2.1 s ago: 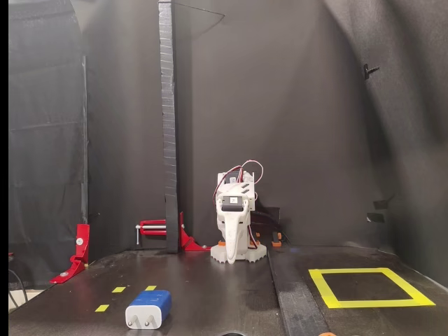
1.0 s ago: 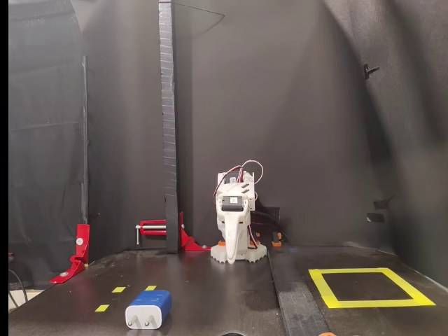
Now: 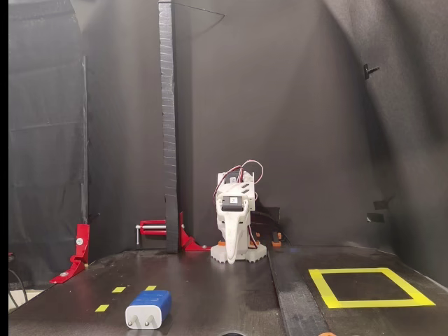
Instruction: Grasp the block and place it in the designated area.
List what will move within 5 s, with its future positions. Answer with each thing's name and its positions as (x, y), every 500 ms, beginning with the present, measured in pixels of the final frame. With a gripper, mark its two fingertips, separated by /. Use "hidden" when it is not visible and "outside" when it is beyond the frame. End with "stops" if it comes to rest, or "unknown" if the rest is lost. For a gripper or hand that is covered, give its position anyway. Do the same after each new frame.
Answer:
gripper: (232, 265)/(232, 265) (233, 263)/(233, 263) (230, 209)/(230, 209) (229, 179)/(229, 179) (193, 186)/(193, 186) (155, 190)/(155, 190) (149, 185)/(149, 185) (131, 174)/(131, 174) (139, 207)/(139, 207) (143, 250)/(143, 250) (144, 255)/(144, 255)

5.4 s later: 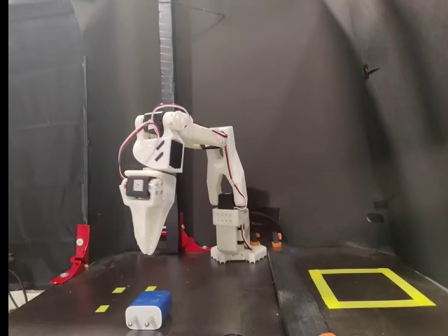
gripper: (147, 254)/(147, 254) (143, 254)/(143, 254) (142, 254)/(143, 254) (138, 252)/(189, 257) (135, 258)/(186, 262) (127, 285)/(178, 289) (128, 306)/(178, 309) (126, 320)/(177, 323) (127, 321)/(178, 323) (131, 324)/(177, 326) (132, 329)/(165, 330)

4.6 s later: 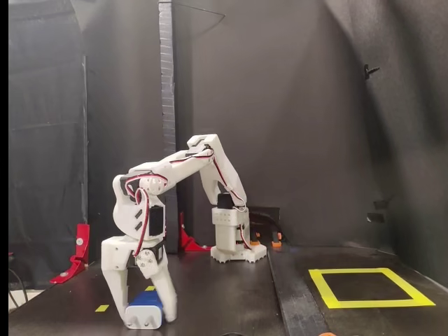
blue and white charger block: (146, 309) (144, 310) (151, 297) (165, 249) (192, 233) (221, 226) (288, 227) (322, 226) (341, 231) (349, 252) (352, 270)
gripper: (132, 327)/(169, 329) (132, 329)/(165, 330) (136, 307)/(168, 309) (148, 258)/(180, 260) (172, 236)/(203, 236) (198, 236)/(229, 237) (274, 242)/(307, 241) (318, 239)/(348, 239) (324, 239)/(353, 238) (335, 267)/(365, 268) (336, 283)/(365, 286)

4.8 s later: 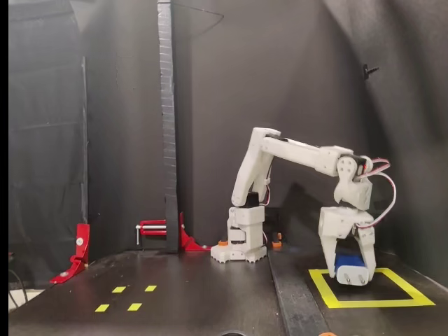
gripper: (336, 278)/(365, 281) (337, 285)/(367, 288) (334, 281)/(379, 287) (333, 269)/(379, 273) (327, 233)/(374, 232) (325, 233)/(358, 232) (325, 232)/(325, 232) (329, 232)/(329, 232) (325, 233)/(325, 233) (289, 243)/(289, 243) (218, 244)/(218, 244)

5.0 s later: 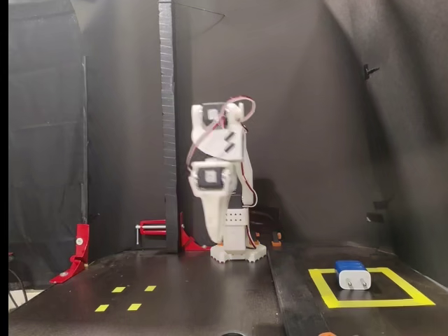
gripper: (218, 244)/(218, 244) (220, 226)/(220, 226) (221, 204)/(221, 204) (225, 233)/(225, 233) (228, 261)/(228, 261) (230, 266)/(230, 265) stops

